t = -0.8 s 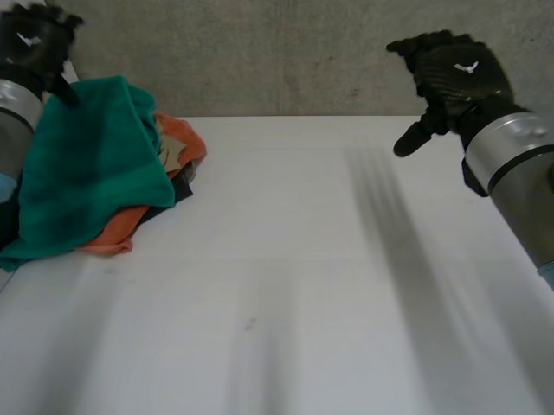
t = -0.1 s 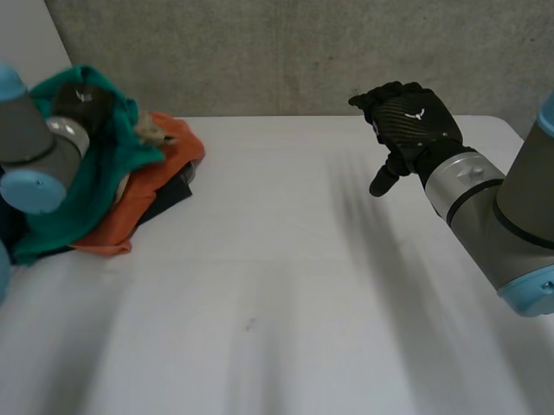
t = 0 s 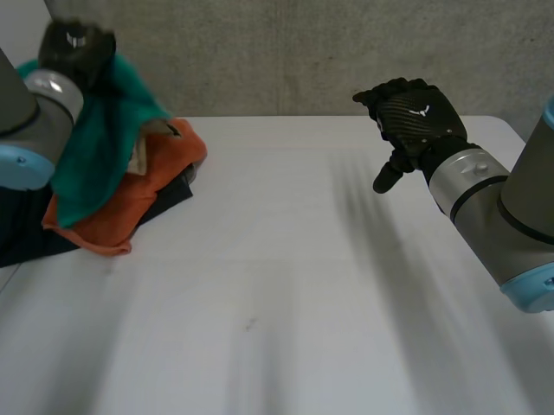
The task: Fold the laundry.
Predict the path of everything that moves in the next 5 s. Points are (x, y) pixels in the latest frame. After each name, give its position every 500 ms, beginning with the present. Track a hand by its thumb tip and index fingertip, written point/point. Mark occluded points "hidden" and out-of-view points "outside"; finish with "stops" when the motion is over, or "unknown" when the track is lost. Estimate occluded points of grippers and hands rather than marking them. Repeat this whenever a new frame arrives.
green towel: (90, 130) (154, 161) (299, 253) (297, 247) (294, 240) (291, 228) (286, 207) (286, 252) (304, 252) (312, 251) (319, 209)
left hand: (95, 82)/(111, 62) (132, 107)/(150, 85) (294, 234)/(326, 156) (280, 216)/(305, 157) (266, 197)/(283, 157) (249, 178)/(261, 148) (225, 158)/(239, 124) (222, 212)/(244, 149) (207, 283)/(235, 204) (217, 295)/(239, 244) (164, 180)/(177, 147)
right hand: (377, 189)/(354, 98) (383, 181)/(361, 86) (418, 164)/(403, 73) (404, 172)/(393, 111) (390, 180)/(383, 150) (378, 180)/(373, 167) (368, 170)/(364, 151) (353, 220)/(336, 197) (394, 263)/(384, 201) (402, 260)/(395, 232) (490, 150)/(475, 125)

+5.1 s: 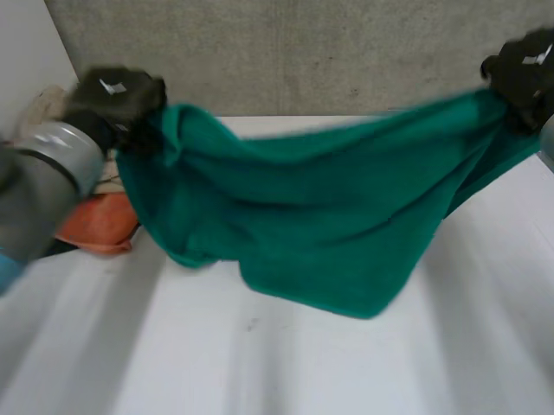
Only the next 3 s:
green towel: (320, 199) (301, 102) (293, 77) (299, 162) (304, 211) (305, 206) (307, 201)
left hand: (151, 151)/(161, 121) (132, 63)/(146, 45) (136, 64)/(154, 43) (171, 200)/(196, 151) (188, 276)/(215, 217) (174, 263)/(197, 220) (161, 251)/(180, 223)
right hand: (512, 124)/(495, 97) (501, 61)/(491, 36) (482, 72)/(477, 49) (452, 190)/(447, 171) (440, 258)/(434, 241) (455, 249)/(448, 232) (470, 241)/(461, 223)

